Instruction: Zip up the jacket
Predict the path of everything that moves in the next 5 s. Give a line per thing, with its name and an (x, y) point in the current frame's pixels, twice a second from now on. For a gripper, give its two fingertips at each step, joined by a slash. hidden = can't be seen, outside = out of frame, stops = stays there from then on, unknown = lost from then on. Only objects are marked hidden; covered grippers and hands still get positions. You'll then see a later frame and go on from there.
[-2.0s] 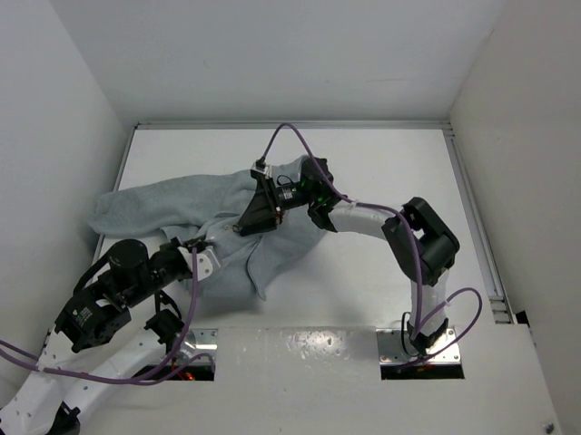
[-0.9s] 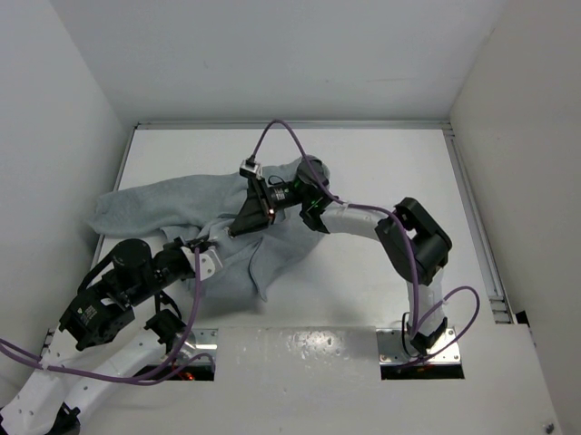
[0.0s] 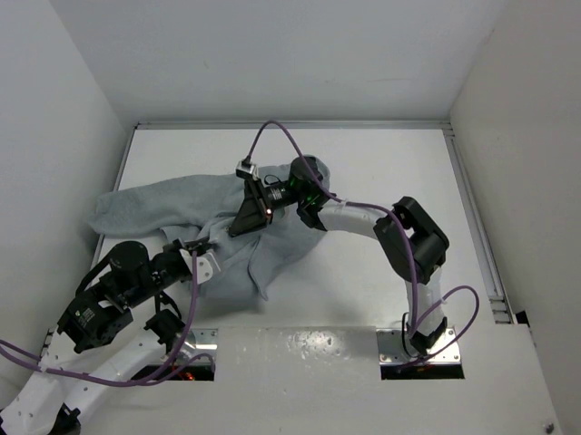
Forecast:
grey zip jacket: (227, 224) (227, 224) (227, 224) (229, 226) (227, 230) (220, 240) (214, 250) (214, 253) (214, 253) (216, 250) (226, 236)
robot's left gripper: (215, 239)/(215, 239) (216, 239)/(216, 240) (215, 239)/(215, 239) (207, 246)/(207, 246) (193, 244)/(193, 244) (152, 234)/(152, 234) (152, 228)/(177, 260) (218, 225)/(236, 260) (260, 240)/(279, 263) (242, 262)/(256, 277) (273, 215)/(273, 215)
robot's right gripper: (229, 231)/(230, 233) (227, 229)/(226, 230) (229, 234)/(229, 234) (270, 224)/(270, 224) (306, 205)/(307, 205) (347, 183)/(347, 184) (308, 202)/(317, 204) (324, 215)/(337, 216) (336, 210)/(349, 214) (340, 204)/(353, 209) (343, 202)/(355, 208)

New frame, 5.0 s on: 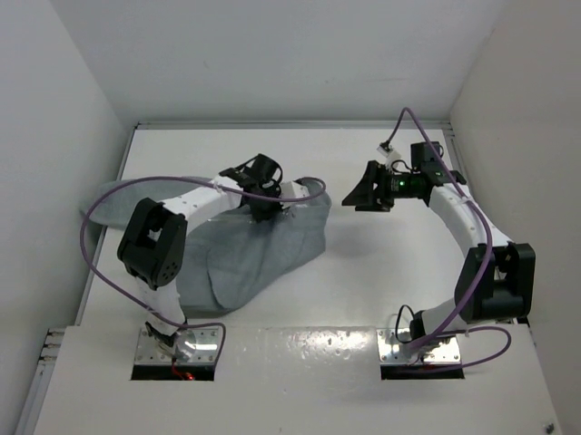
grey zip jacket: (225, 237) (238, 228) (243, 237) (243, 237) (242, 238) (242, 239) (243, 243) stops
robot's left gripper: (270, 218)/(270, 219) (290, 213)/(290, 213) (276, 236)/(276, 236) (269, 238)/(269, 239) (266, 238)/(266, 239) (263, 233)/(263, 233) (254, 251)/(253, 252) (250, 248)/(250, 249) (250, 236)/(249, 237) (248, 231)/(248, 231) (234, 236)/(234, 237)
robot's right gripper: (343, 202)/(355, 208) (343, 198)/(349, 201) (302, 211)/(304, 215) (301, 218)/(301, 220) (296, 220)/(296, 222) (299, 225)/(299, 227) (301, 185)/(298, 178) (286, 222)/(276, 210) (289, 240)/(284, 234) (287, 250)/(284, 248) (277, 229)/(275, 228)

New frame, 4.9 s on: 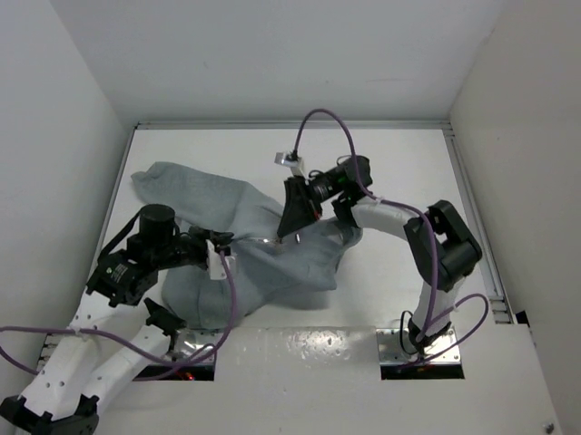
grey zip jacket: (241, 244) (249, 254) (249, 254) (249, 254) (252, 251) (256, 249) (260, 246) (260, 245) (261, 243) (261, 242) (254, 238)
robot's left gripper: (235, 236)/(235, 237) (230, 220)/(235, 257) (273, 237)/(275, 255) (274, 250)/(277, 267) (310, 259)/(309, 277) (332, 255)/(335, 274) (339, 265)/(339, 265) (350, 296)/(350, 296) (340, 268)/(330, 304) (304, 233)/(305, 236) (272, 263)/(272, 263)
robot's right gripper: (279, 234)/(277, 233) (290, 225)/(296, 223) (340, 232)/(343, 236) (311, 236)/(311, 236) (320, 236)/(320, 236) (325, 229)/(325, 229) (330, 228)/(331, 228) (333, 226)/(334, 226) (336, 197)/(337, 197) (319, 225)/(327, 233) (326, 232)/(335, 242)

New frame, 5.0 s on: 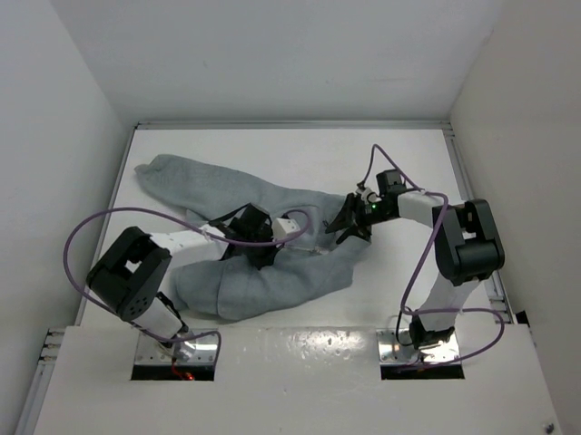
grey zip jacket: (254, 238) (247, 237) (251, 239) (252, 241) (253, 238) (267, 227) (271, 224) stops
robot's left gripper: (272, 263)/(272, 263) (277, 220)/(285, 233) (322, 207)/(331, 220) (316, 223)/(322, 231) (322, 220)/(322, 220) (334, 167)/(334, 167) (336, 170)/(336, 170) (335, 164)/(335, 164) (334, 164)/(334, 164) (334, 164)/(334, 164) (325, 165)/(330, 167)
robot's right gripper: (326, 232)/(335, 242) (322, 254)/(323, 254) (343, 268)/(346, 269) (353, 241)/(358, 245) (354, 233)/(359, 237) (339, 224)/(347, 228) (332, 193)/(338, 193) (326, 202)/(327, 200) (320, 211)/(320, 209) (322, 216)/(322, 214) (320, 206)/(321, 205)

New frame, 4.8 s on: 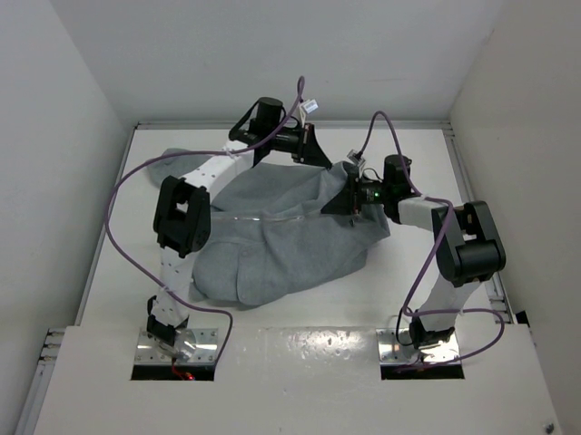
grey zip jacket: (271, 224) (271, 225) (270, 225) (269, 225) (268, 226) (257, 225) (252, 225) (252, 226) (253, 224) (254, 221) (255, 217)
robot's left gripper: (331, 164)/(331, 164) (295, 162)/(305, 175) (284, 209)/(289, 227) (287, 222)/(287, 222) (276, 211)/(276, 211) (238, 211)/(238, 211) (247, 200)/(250, 220) (296, 219)/(296, 240) (304, 215)/(303, 234) (305, 222)/(305, 223) (307, 188)/(307, 189)
robot's right gripper: (321, 210)/(321, 209) (321, 206)/(321, 206) (321, 200)/(321, 200) (322, 200)/(322, 200) (333, 207)/(333, 208) (365, 192)/(366, 193) (318, 211)/(320, 207) (354, 190)/(361, 192) (364, 201)/(372, 203) (368, 200)/(377, 203) (352, 199)/(358, 199)

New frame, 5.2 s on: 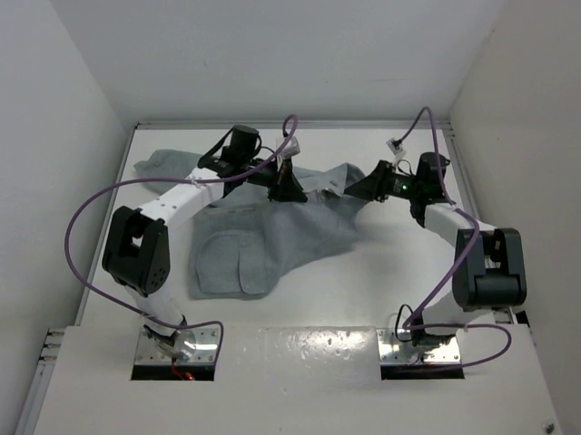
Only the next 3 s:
grey zip jacket: (255, 216) (256, 217) (256, 217) (258, 217) (258, 216) (259, 216) (264, 224)
robot's left gripper: (307, 198)/(307, 198) (306, 193)/(306, 193) (306, 192)/(306, 192) (306, 192)/(306, 193) (304, 192)/(305, 192) (292, 193)/(292, 194) (271, 145)/(289, 166)
robot's right gripper: (344, 190)/(348, 190) (327, 205)/(329, 201) (319, 210)/(324, 203) (315, 192)/(320, 185) (316, 192)/(316, 191) (329, 175)/(329, 175) (357, 175)/(381, 166)

